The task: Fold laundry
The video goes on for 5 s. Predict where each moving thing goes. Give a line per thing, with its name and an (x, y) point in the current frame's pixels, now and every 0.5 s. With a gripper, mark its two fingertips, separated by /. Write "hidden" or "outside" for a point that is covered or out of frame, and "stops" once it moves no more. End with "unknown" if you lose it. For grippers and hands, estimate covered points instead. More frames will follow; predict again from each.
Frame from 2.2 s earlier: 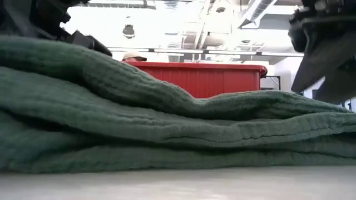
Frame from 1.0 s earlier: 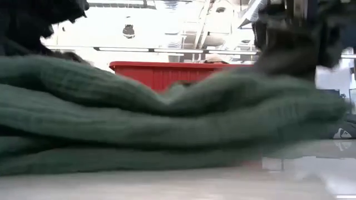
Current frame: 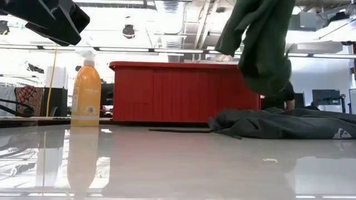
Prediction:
green buttoned shirt: (260, 40) (268, 47) (277, 59) (288, 72) (290, 84) (263, 90) (264, 96) (266, 100) stops
gray drawstring shorts: (289, 124) (289, 124) (289, 125) (289, 125) (289, 125) (286, 127) (284, 128) (283, 128) stops
left gripper: (67, 46)/(78, 43) (91, 54)/(98, 50) (102, 60)/(108, 56) (110, 66)/(116, 62) (118, 70)/(123, 67) (122, 70)/(127, 66) (150, 56)/(153, 47) (183, 49)/(184, 34) (222, 72)/(230, 52) (225, 95)/(239, 84) (224, 102)/(239, 93)
right gripper: outside outside outside outside (281, 66)/(286, 66) (254, 87)/(259, 86) (274, 63)/(279, 60) (294, 46)/(298, 44) (312, 50)/(315, 62) (328, 45)/(327, 58) (330, 43)/(328, 56)

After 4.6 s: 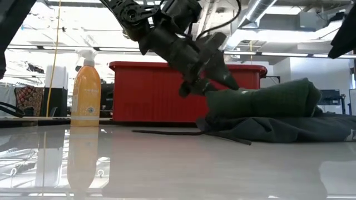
green buttoned shirt: (265, 101) (264, 101) (267, 102) (269, 92) (267, 89) (264, 94) (261, 99) (259, 103) (258, 106) (259, 99) (255, 59)
left gripper: (225, 100)/(240, 91) (224, 102)/(239, 93) (233, 101)/(242, 95) (243, 72)/(250, 67) (251, 62)/(258, 55) (257, 76)/(265, 63) (263, 89)/(272, 72) (253, 105)/(269, 87) (231, 122)/(260, 107) (238, 101)/(253, 94) (245, 28)/(254, 23)
right gripper: (331, 44)/(329, 57) (329, 43)/(327, 56) (332, 44)/(330, 57) (324, 54)/(336, 60) (323, 61)/(341, 63) (331, 62)/(343, 65) (339, 64)/(346, 67) (341, 64)/(347, 68) (340, 64)/(346, 68) (340, 64)/(346, 67) outside

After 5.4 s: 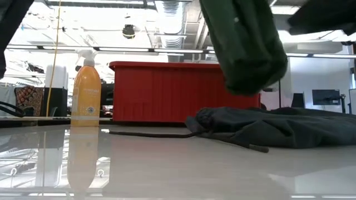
green buttoned shirt: (245, 42) (245, 42) (245, 43) (273, 42) (288, 45) (276, 52) (268, 55) (285, 61) (282, 52) (286, 40) (262, 66)
gray drawstring shorts: (279, 127) (279, 127) (279, 127) (279, 127) (279, 127) (279, 127) (279, 127) (279, 128) (279, 128) (279, 128) (271, 128)

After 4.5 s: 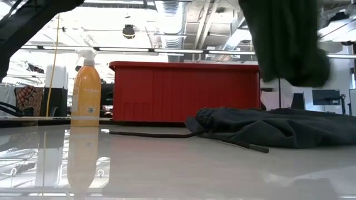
green buttoned shirt: (286, 40) (262, 66) (243, 83) (234, 78) (228, 99) (226, 101) (242, 108) (264, 113) (287, 107) (290, 107) (293, 110)
gray drawstring shorts: (279, 128) (271, 128) (264, 129) (263, 129) (264, 131) (264, 132) (279, 133) (295, 133) (295, 128) stops
left gripper: outside outside (214, 59)/(220, 56) (204, 52)/(209, 49) (196, 106)/(204, 100) (170, 63)/(187, 66) (169, 79)/(183, 81) (174, 107)/(184, 104) (175, 104)/(184, 101) (175, 94)/(182, 91) (163, 62)/(168, 59)
right gripper: outside outside outside outside (291, 60)/(294, 66) (257, 60)/(260, 66) (262, 88)/(268, 93) (281, 115)/(288, 117) (304, 97)/(310, 96) (273, 96)/(281, 98) (279, 103)/(289, 103)

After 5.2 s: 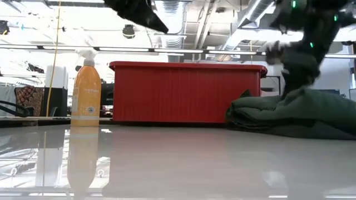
black garment: hidden hidden hidden hidden hidden hidden hidden hidden hidden (190, 36) (240, 58)
left gripper: (165, 33)/(169, 31) (139, 18)/(143, 16) (133, 49)/(137, 47) (130, 60)/(138, 58) (131, 55)/(136, 53) (132, 49)/(136, 46) (130, 50)/(133, 48) (130, 50)/(134, 47) (131, 48)/(135, 45) (130, 44)/(134, 40) (121, 33)/(125, 30)
right gripper: (281, 100)/(289, 99) (245, 24)/(250, 23) (234, 50)/(239, 49) (234, 74)/(243, 74) (230, 59)/(236, 58) (230, 60)/(235, 59) (234, 77)/(245, 77) (236, 83)/(243, 83) outside outside outside

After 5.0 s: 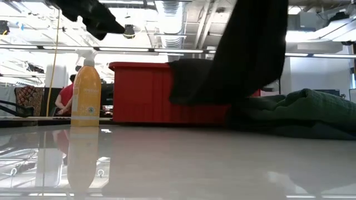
black garment: (240, 58) (240, 49) (214, 43) (182, 38) (149, 32) (97, 106) (89, 132) (95, 129) (110, 120) (125, 111) (133, 106)
left gripper: (121, 33)/(125, 30) (126, 17)/(131, 14) outside outside outside outside outside outside outside outside outside
right gripper: outside outside outside outside outside (211, 44)/(216, 46) (178, 84)/(185, 86) (173, 100)/(181, 102) (176, 71)/(182, 73) (178, 41)/(184, 44) (179, 23)/(185, 27)

